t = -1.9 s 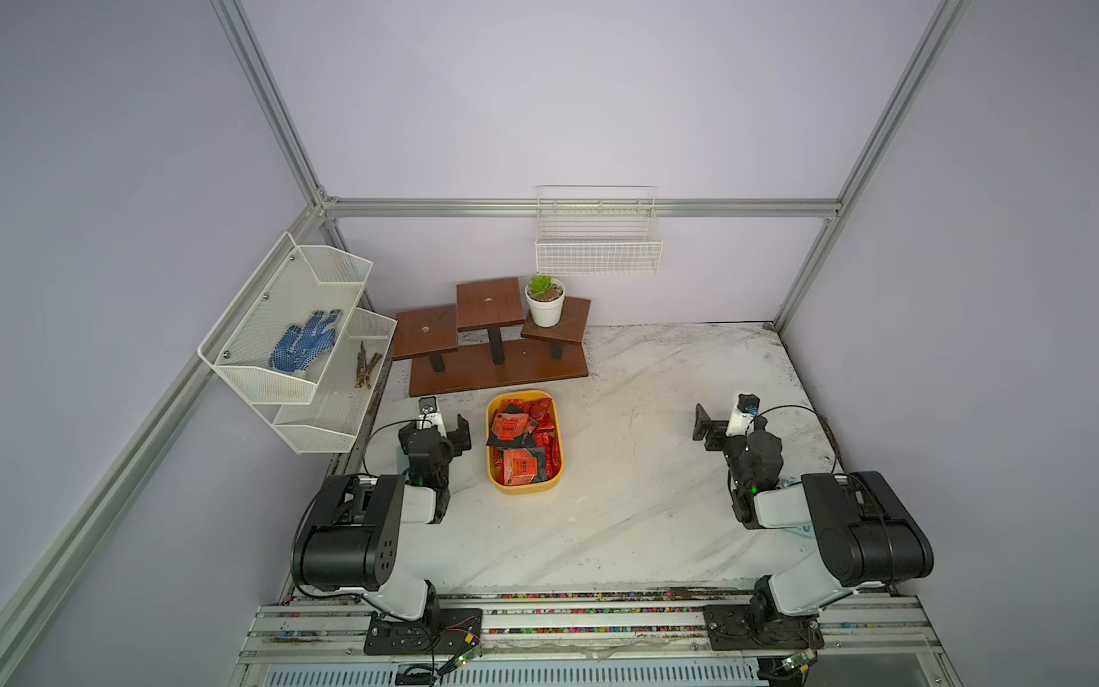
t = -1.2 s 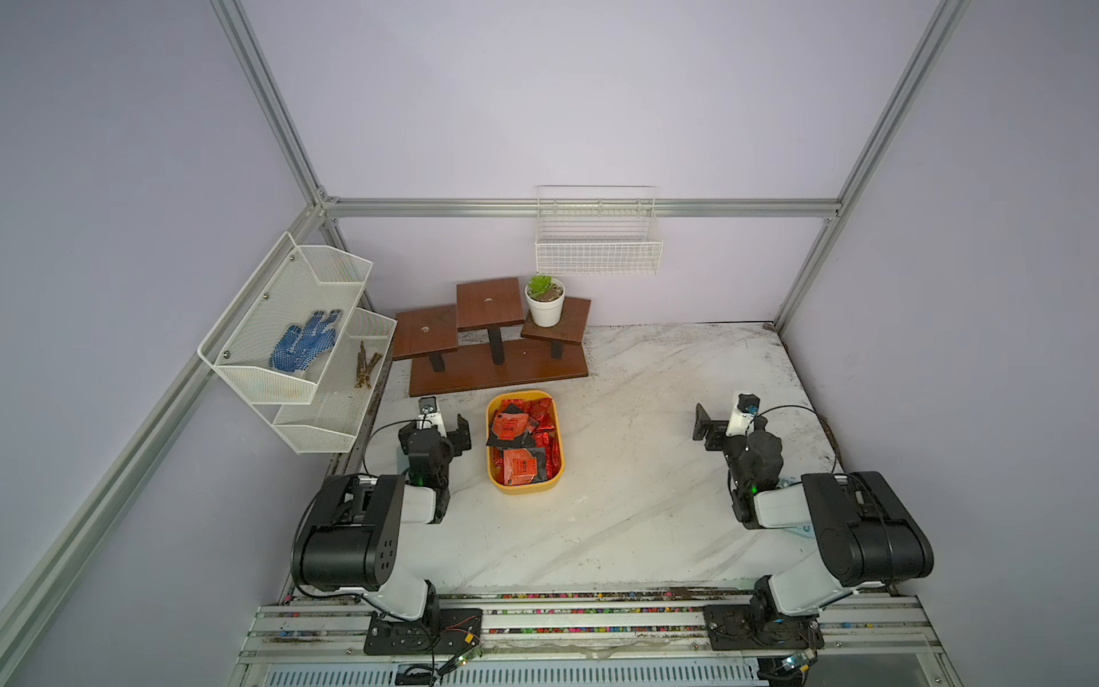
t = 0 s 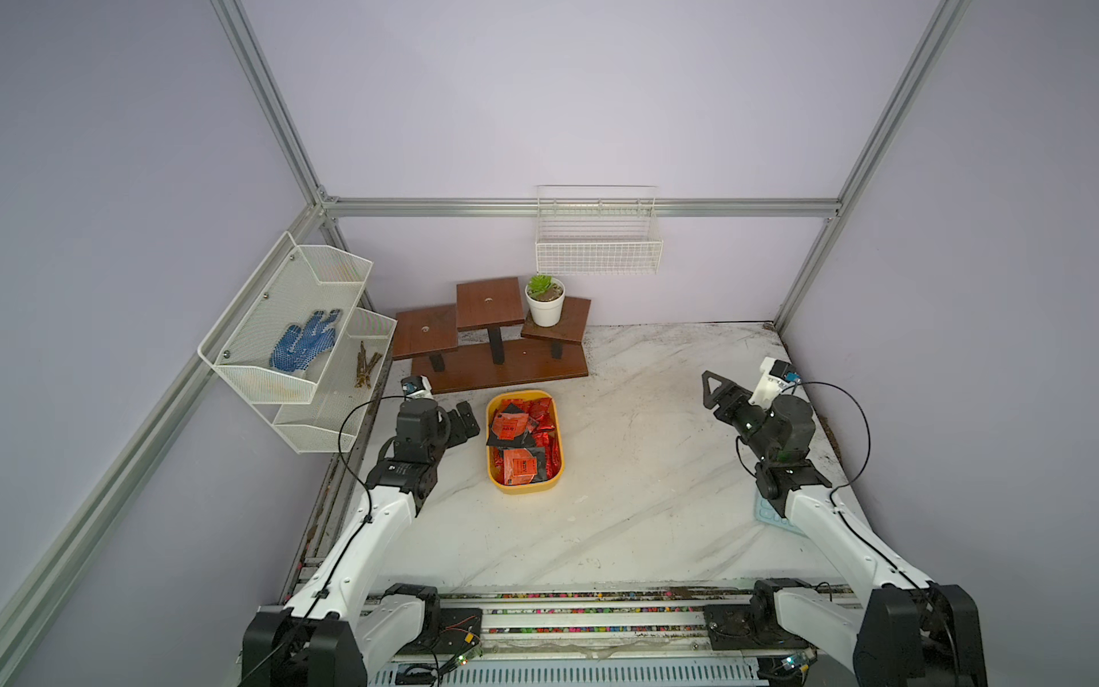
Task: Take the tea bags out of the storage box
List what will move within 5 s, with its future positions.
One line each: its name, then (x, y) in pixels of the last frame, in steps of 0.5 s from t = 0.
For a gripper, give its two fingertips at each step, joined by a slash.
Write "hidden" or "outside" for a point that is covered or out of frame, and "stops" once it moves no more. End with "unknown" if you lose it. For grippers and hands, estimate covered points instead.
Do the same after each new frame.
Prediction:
left gripper: (448, 412)/(467, 402) (461, 432)/(477, 428) (475, 452)/(487, 453) (483, 464)/(493, 469) stops
right gripper: (706, 371)/(728, 381) (635, 386)/(651, 396) (564, 401)/(574, 412) (524, 413)/(529, 423) stops

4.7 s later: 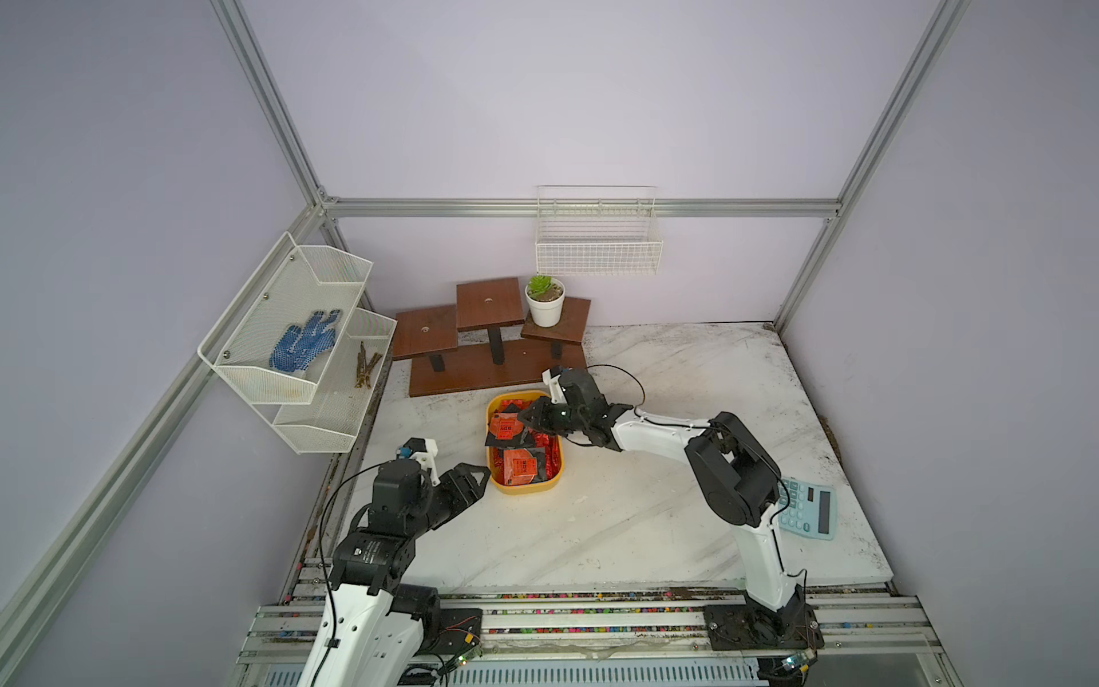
orange and black tea bag: (508, 429) (508, 429) (508, 429) (510, 428) (514, 425) (518, 423) (530, 428) stops
green and black tea bag: hidden hidden hidden hidden hidden (520, 432) (533, 438) stops
right gripper: (517, 412)/(522, 421) (518, 413)/(523, 420) (520, 414)/(524, 419) (523, 413)/(526, 418) (527, 411)/(529, 416) (531, 409)/(533, 414) (545, 415)/(547, 420) (551, 413)/(555, 421) (547, 418)/(553, 427) (539, 438)/(546, 447) (530, 449)/(536, 457)

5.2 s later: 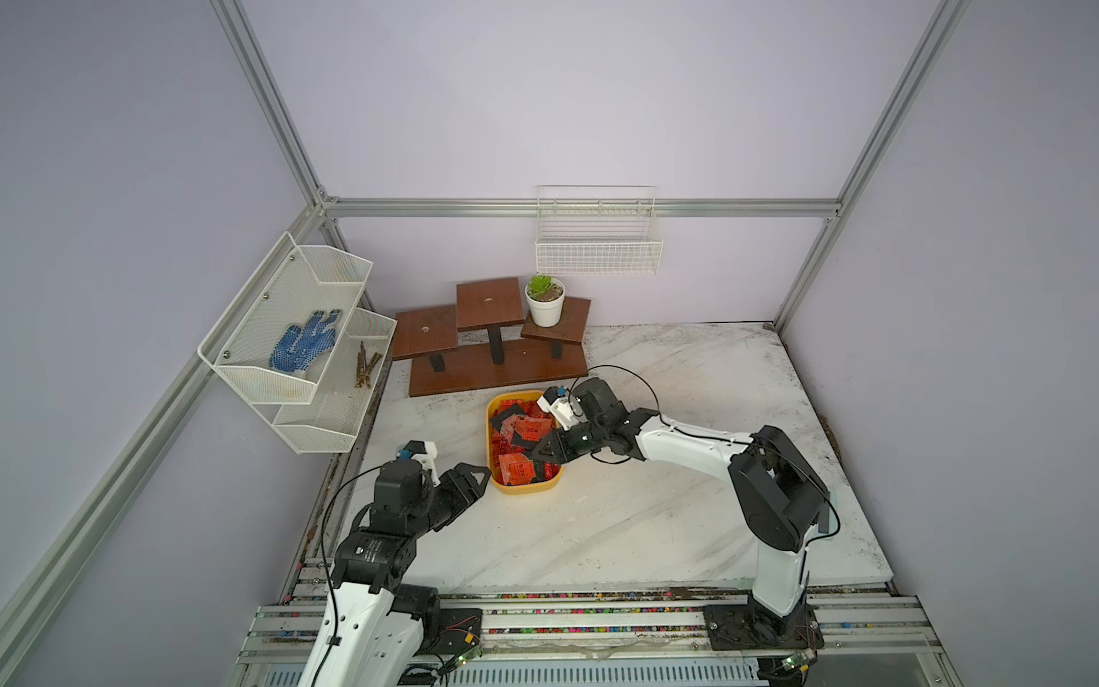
orange and black tea bag: (522, 467) (522, 455) (585, 402) (640, 385) (652, 383) (654, 390) stops
left gripper: (483, 465)/(493, 472) (483, 462)/(493, 469) (498, 445)/(509, 452) (510, 443)/(520, 450) (512, 443)/(522, 450) (506, 449)/(517, 455) (503, 446)/(514, 453) (507, 438)/(517, 445) (512, 429)/(520, 438) stops
right gripper: (527, 452)/(532, 459) (532, 443)/(534, 447) (601, 393)/(603, 396) (655, 379)/(656, 382) (667, 379)/(669, 384) (678, 371)/(685, 382) (637, 382)/(645, 391) (616, 391)/(624, 400) (603, 399)/(611, 407) stops

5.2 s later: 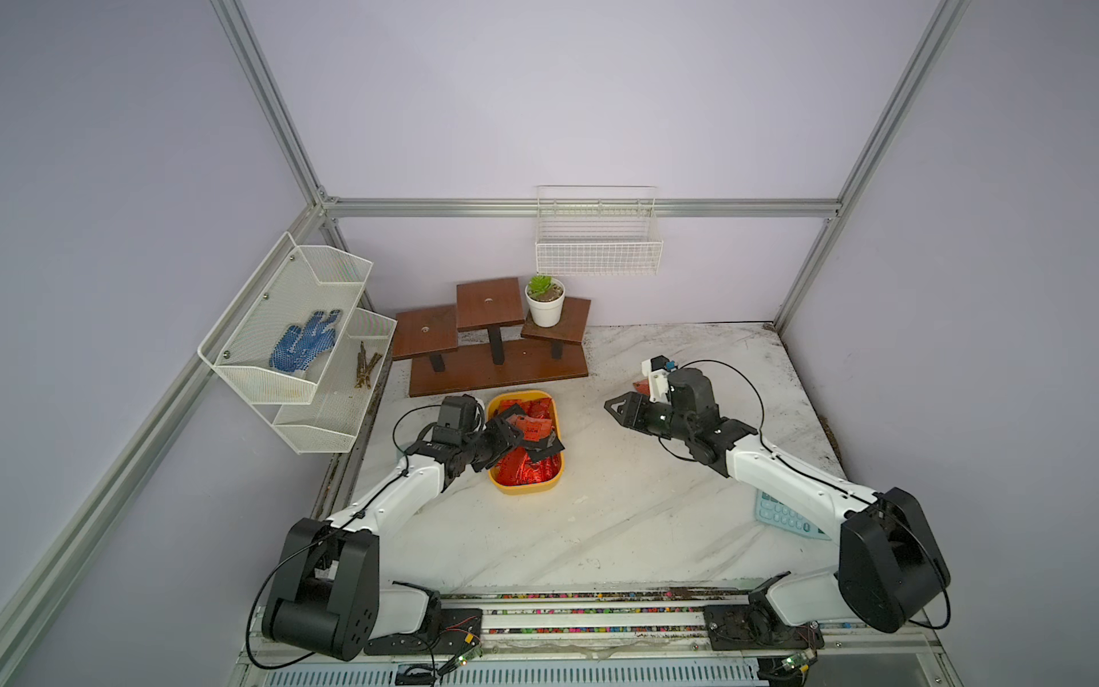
orange and black tea bag: (534, 431) (534, 431) (534, 430) (535, 425) (535, 411) (595, 399) (635, 404) (628, 402) stops
left gripper: (513, 426)/(522, 435) (516, 428)/(521, 435) (514, 425)/(517, 430) (516, 419)/(519, 424) (523, 399)/(526, 404) (583, 385)/(585, 390) (621, 390)/(623, 393) (619, 387)/(614, 396) (622, 391)/(609, 400) (625, 397)/(615, 409) (591, 409)/(582, 424)
right gripper: (603, 402)/(611, 410) (605, 401)/(613, 409) (607, 402)/(615, 410) (611, 400)/(619, 408) (628, 390)/(636, 397) (667, 393)/(676, 401) (685, 411)/(694, 417) (685, 412)/(694, 419) (683, 413)/(691, 419) (680, 414)/(689, 421) (654, 421)/(663, 428)

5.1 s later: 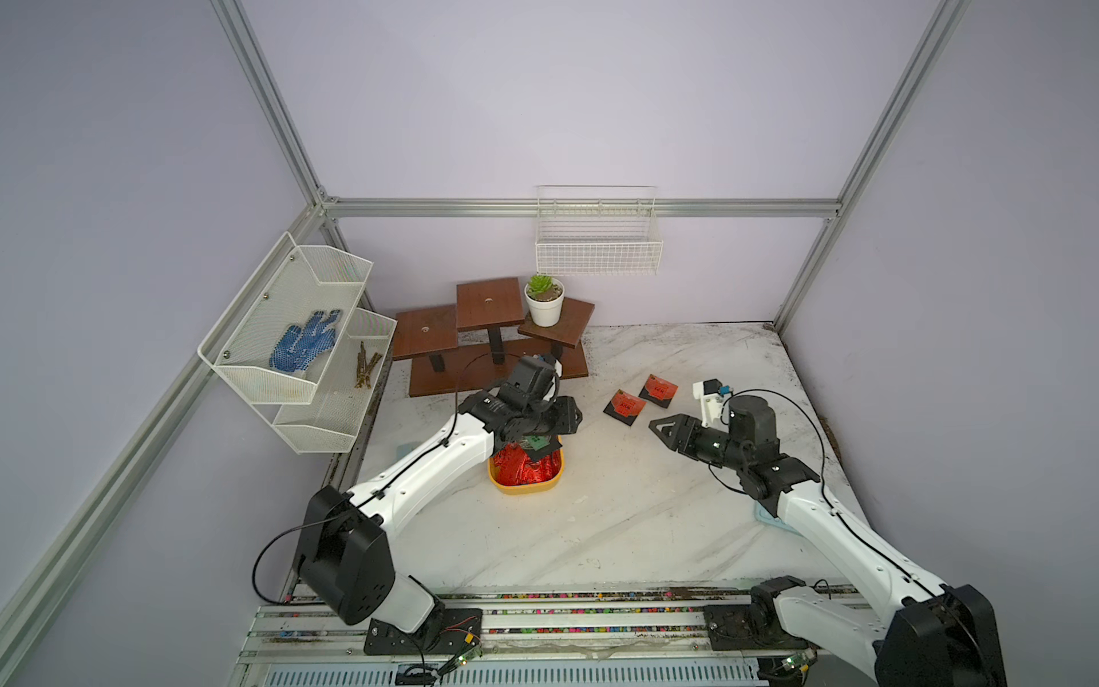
green and black tea bag: (539, 443) (539, 443) (539, 442) (541, 439) (545, 433) (546, 425) (548, 417) (611, 424) (665, 429) (666, 435) (666, 439)
left gripper: (582, 412)/(574, 428) (534, 446)/(527, 461) (530, 448)/(523, 462) (532, 446)/(528, 455) (533, 441)/(533, 446) (535, 431)/(536, 436) (538, 421)/(539, 426) (603, 423)/(604, 428) (658, 424)/(658, 429) (658, 431)/(658, 436) (650, 425)/(645, 436)
right gripper: (647, 423)/(656, 429) (614, 426)/(622, 435) (608, 426)/(616, 435) (609, 426)/(617, 435) (611, 425)/(620, 433) (616, 421)/(624, 430) (620, 417)/(629, 426) (675, 397)/(683, 405) (699, 407)/(708, 414) stops

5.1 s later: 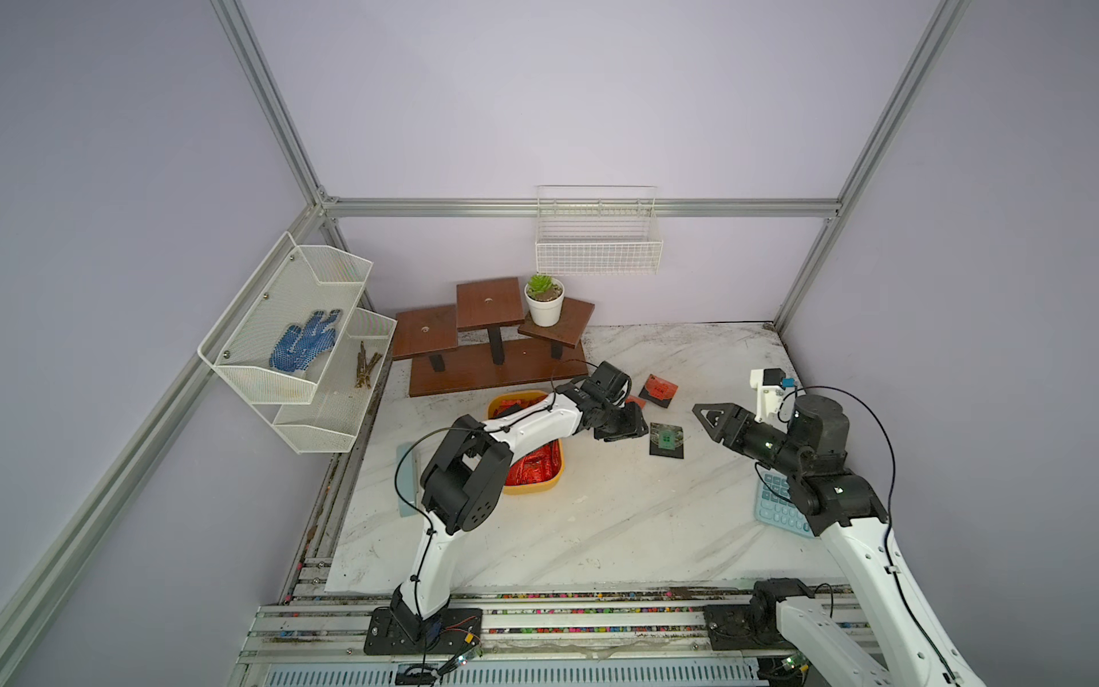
red foil tea bag: (517, 462) (517, 462) (517, 462) (517, 462) (517, 462) (517, 462) (516, 462) (515, 462) (517, 458) (546, 449) (582, 438)
left gripper: (649, 424)/(642, 436) (588, 440)/(586, 451) (527, 455)/(531, 466) (478, 467)/(486, 477) (479, 468)/(489, 477) (481, 469)/(491, 476) (482, 468)/(493, 475) (484, 467)/(495, 474) (484, 467)/(495, 474) (488, 463)/(498, 470) (492, 458)/(502, 465)
right gripper: (692, 405)/(701, 414) (637, 413)/(645, 422) (582, 421)/(589, 430) (536, 429)/(543, 438) (529, 434)/(535, 444) (522, 439)/(527, 450) (521, 442)/(525, 451) (522, 445)/(524, 450) (526, 436)/(528, 441) (556, 427)/(558, 431) (592, 418)/(594, 421)

